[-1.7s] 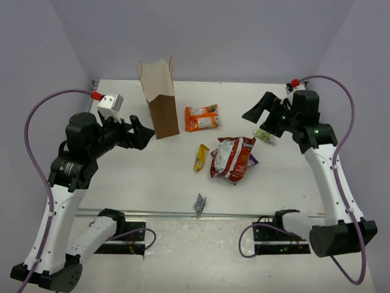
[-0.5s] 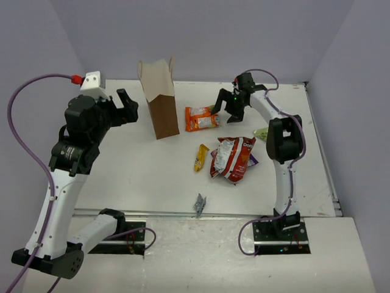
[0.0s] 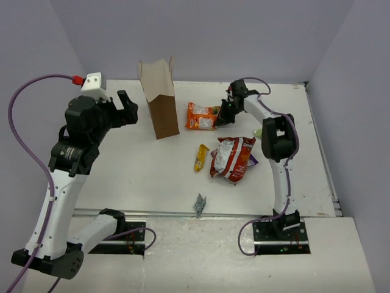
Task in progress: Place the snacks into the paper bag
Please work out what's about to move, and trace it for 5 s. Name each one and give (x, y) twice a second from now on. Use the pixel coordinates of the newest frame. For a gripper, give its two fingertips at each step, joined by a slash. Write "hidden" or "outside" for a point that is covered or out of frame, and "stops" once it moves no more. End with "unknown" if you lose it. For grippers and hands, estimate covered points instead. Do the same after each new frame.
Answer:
brown paper bag: (160, 101) (160, 101) (160, 101) (160, 101) (162, 100) (164, 100) (164, 100) (164, 100) (164, 100) (166, 102) (172, 118)
orange snack pouch: (203, 117) (206, 88) (179, 71) (164, 63) hidden hidden hidden hidden hidden hidden hidden
robot's left gripper: (111, 108)/(136, 105) (115, 108)/(139, 106) (116, 108)/(141, 107) (115, 109)/(140, 108) (113, 109)/(138, 109) (116, 104)/(140, 101) (128, 91)/(151, 87) (134, 85)/(154, 80) (146, 87)/(146, 87) (149, 88)/(149, 88) (153, 102)/(153, 102)
robot's right gripper: (215, 126)/(215, 126) (209, 87)/(209, 87) (183, 60)/(183, 60) (169, 59)/(169, 59) (159, 54)/(166, 58) (175, 57)/(190, 59) (178, 83)/(195, 85) (177, 85)/(192, 87) (177, 88)/(177, 88) (179, 89)/(179, 89) (184, 105)/(185, 105)

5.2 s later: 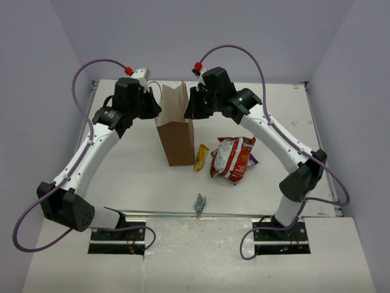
brown paper bag: (175, 126) (177, 138) stops
red Doritos bag: (232, 159) (232, 159) (232, 159) (232, 159) (232, 159) (232, 159) (232, 157) (228, 125) (216, 85) (199, 78) (184, 91)
robot's left gripper: (160, 109)/(160, 109) (158, 118)/(170, 118) (146, 104)/(168, 105) (114, 93)/(141, 93) (107, 119)/(133, 117) (101, 118)/(129, 116) (102, 116)/(129, 115) stops
robot's right gripper: (186, 115)/(186, 115) (185, 128)/(198, 126) (201, 127)/(221, 125) (227, 143)/(248, 150) (239, 137)/(258, 150) (243, 135)/(258, 148) (252, 140)/(252, 141) (240, 109)/(240, 109) (231, 47)/(231, 47) (211, 36)/(211, 36) (187, 62)/(187, 62)

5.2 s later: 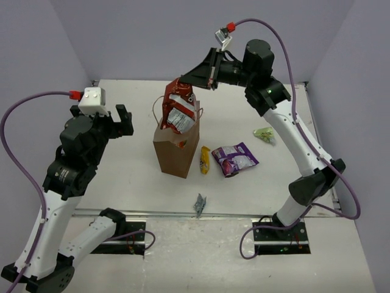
red Doritos bag: (179, 106) (172, 130) stops
small green snack packet: (265, 135) (265, 135) (265, 135) (265, 135) (265, 134) (263, 133) (232, 109) (201, 85) (170, 114) stops
robot's left gripper: (102, 113)/(130, 113) (99, 111)/(127, 110) (97, 104)/(125, 103) (97, 106)/(125, 105) (92, 105)/(121, 104) (91, 105)/(120, 103) (93, 103)/(122, 102) (96, 102)/(125, 101) stops
robot's right gripper: (181, 79)/(181, 79) (178, 78)/(185, 85) (223, 81)/(239, 95) (258, 126)/(274, 141) (260, 133)/(270, 150) (266, 139)/(267, 139) (257, 120)/(258, 121) (206, 71)/(206, 71) (174, 89)/(189, 88) (199, 106)/(219, 106) (208, 140)/(228, 140)

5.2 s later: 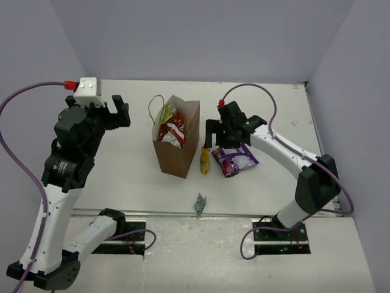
yellow M&M's packet: (205, 160) (206, 157) (208, 154) (205, 85) (181, 93) (174, 137) stops
robot's left gripper: (98, 104)/(127, 104) (99, 108)/(127, 107) (103, 106)/(131, 105) (105, 105)/(132, 105) (102, 108)/(130, 108) (102, 109)/(129, 108) (107, 112)/(133, 112) (114, 112)/(140, 112) (117, 109)/(142, 108) (107, 111)/(132, 107) (101, 121)/(125, 115)
robot's right gripper: (205, 147)/(224, 147) (196, 147)/(211, 149) (210, 150)/(210, 150) (210, 78)/(211, 78) (187, 61)/(188, 61) (179, 65)/(198, 64) (214, 152)/(234, 153) (219, 181)/(239, 184) (208, 189)/(228, 191) (200, 190)/(220, 195) (192, 199)/(211, 205)

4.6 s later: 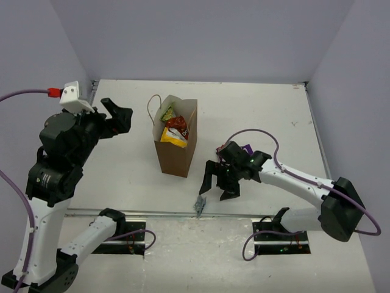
small silver snack packet: (200, 204) (200, 204) (206, 186) (202, 121) (180, 100) (175, 90) (176, 108) (178, 119) stops
robot's left gripper: (106, 114)/(131, 109) (99, 121)/(124, 115) (97, 120)/(122, 114) (104, 104)/(129, 98) (115, 96)/(140, 93) (112, 92)/(138, 90) (107, 92)/(134, 89) (104, 92)/(132, 88) (95, 107)/(122, 99) (98, 125)/(122, 115) (97, 127)/(120, 119)
robot's right gripper: (200, 193)/(220, 199) (193, 199)/(211, 205) (210, 189)/(211, 189) (198, 99)/(198, 99) (184, 95)/(184, 95) (178, 84)/(178, 84) (170, 81)/(191, 79) (200, 84)/(223, 88) (251, 123)/(268, 138) (254, 158)/(266, 177) (252, 172)/(260, 192)

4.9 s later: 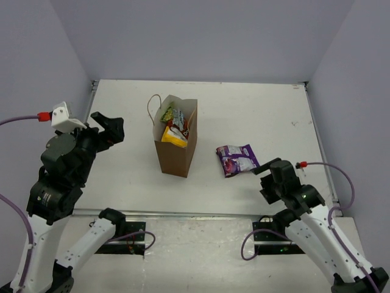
purple snack pouch: (238, 160) (238, 160) (235, 159) (220, 120) (206, 80) (184, 83) (176, 125) (177, 128) stops
robot's left gripper: (98, 127)/(122, 118) (97, 126)/(121, 119) (108, 120)/(132, 118) (125, 115)/(148, 116) (123, 113)/(147, 115) (120, 114)/(144, 116) (119, 114)/(143, 116) (119, 114)/(144, 116) (123, 113)/(147, 115) (121, 112)/(146, 114) (119, 112)/(144, 114)
robot's right gripper: (252, 170)/(261, 190) (249, 169)/(255, 188) (248, 165)/(248, 166) (248, 119)/(248, 119) (225, 62)/(226, 62) (192, 64)/(193, 64) (175, 62)/(192, 63) (222, 106)/(240, 112) (225, 156)/(247, 162) (228, 169)/(250, 171) (222, 170)/(242, 171)

